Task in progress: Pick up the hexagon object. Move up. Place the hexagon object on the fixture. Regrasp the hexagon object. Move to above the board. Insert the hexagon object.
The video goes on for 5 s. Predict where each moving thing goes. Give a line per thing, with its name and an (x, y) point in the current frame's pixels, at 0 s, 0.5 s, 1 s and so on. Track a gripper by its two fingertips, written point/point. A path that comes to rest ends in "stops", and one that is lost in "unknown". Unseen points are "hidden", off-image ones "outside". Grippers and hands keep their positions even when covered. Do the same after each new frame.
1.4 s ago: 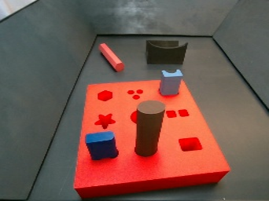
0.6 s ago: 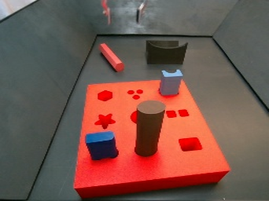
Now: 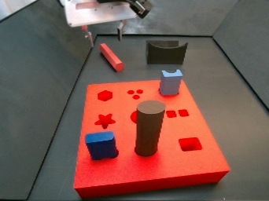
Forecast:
red hexagonal peg: (111, 57) (111, 57) (111, 57) (111, 57) (111, 57) (110, 53) (110, 48) (109, 43) (108, 28) (108, 11) (111, 2)
gripper: (119, 42)/(95, 47) (121, 49)/(98, 55) (121, 55)/(98, 61) (122, 58)/(100, 64) (117, 60)/(107, 63) (117, 60)/(107, 62) (117, 58)/(107, 61) (117, 47)/(106, 49) (117, 34)/(105, 37) (115, 18)/(103, 20) (117, 7)/(104, 9)

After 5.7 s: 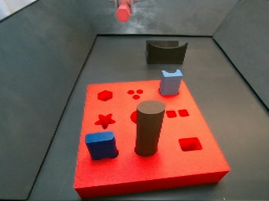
red hexagonal peg: (124, 8) (135, 7) (146, 3) (155, 0) (163, 1) (168, 7) (169, 22) (169, 39) (167, 44) stops
gripper: (133, 13)/(120, 13) (143, 15)/(130, 15) (154, 8)/(140, 9) (163, 5)/(150, 6) (171, 5)/(158, 5) (177, 9)/(164, 10) (174, 32)/(162, 32) (174, 45)/(163, 45) (181, 46)/(156, 45) (185, 28)/(158, 28) (190, 10)/(161, 9)

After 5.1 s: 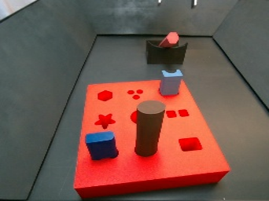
red hexagonal peg: (166, 44) (166, 44) (166, 44) (166, 44) (166, 44) (166, 44) (166, 44) (166, 44) (166, 44) (168, 41) (173, 25)
gripper: (194, 6)/(163, 5) outside outside outside outside outside outside (191, 4)/(161, 3) (186, 28)/(159, 28) (178, 44)/(162, 45) (181, 28)/(168, 28)

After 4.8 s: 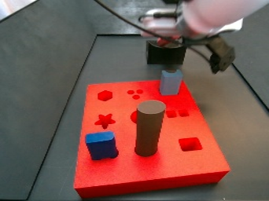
red hexagonal peg: (170, 35) (178, 10) hidden hidden hidden hidden hidden (132, 6) (120, 18) (109, 30) (103, 42)
gripper: (178, 38)/(166, 38) (186, 14)/(172, 15) outside outside outside outside outside outside outside (117, 6)/(95, 2) (113, 41)/(95, 36)

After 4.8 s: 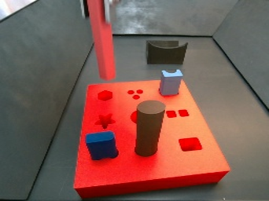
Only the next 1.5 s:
red hexagonal peg: (103, 37) (104, 48) (105, 59) (106, 70)
gripper: (113, 24)/(93, 20) (113, 50)/(96, 44) (109, 54)/(92, 49) (115, 69)/(99, 64)

